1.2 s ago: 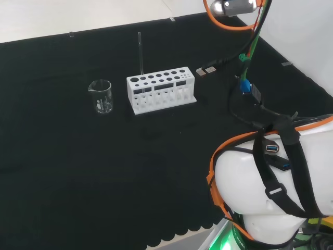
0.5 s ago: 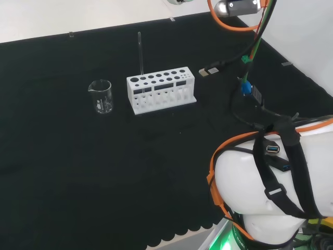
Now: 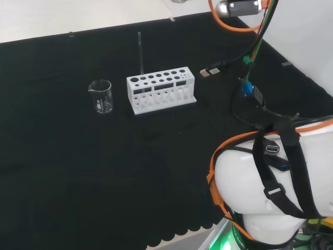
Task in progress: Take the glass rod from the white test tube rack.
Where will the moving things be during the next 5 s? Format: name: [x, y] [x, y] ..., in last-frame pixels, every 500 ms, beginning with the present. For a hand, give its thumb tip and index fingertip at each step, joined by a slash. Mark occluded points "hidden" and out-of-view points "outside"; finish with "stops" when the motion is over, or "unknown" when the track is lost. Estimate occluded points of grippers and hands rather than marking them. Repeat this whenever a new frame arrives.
five-fingered robot hand: outside outside outside outside outside [106, 4]/[109, 0] [109, 9]/[112, 2] [114, 15]/[116, 4] [119, 20]/[120, 6] [123, 26]/[125, 13] [127, 32]/[130, 20]

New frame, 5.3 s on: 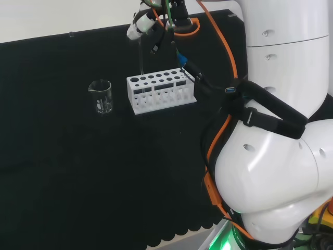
clear glass rod: [142, 67] [142, 67] [142, 67] [142, 67] [142, 67] [142, 67] [142, 65] [142, 61] [141, 48] [144, 41] [145, 34]
five-fingered robot hand: [130, 36]/[133, 24] [134, 46]/[136, 33] [138, 49]/[137, 39] [139, 48]/[136, 39] [139, 48]/[135, 41] [140, 47]/[135, 42] [139, 45]/[135, 41] [140, 43]/[136, 41] [139, 30]/[134, 28] [142, 23]/[137, 22] [143, 16]/[138, 15]

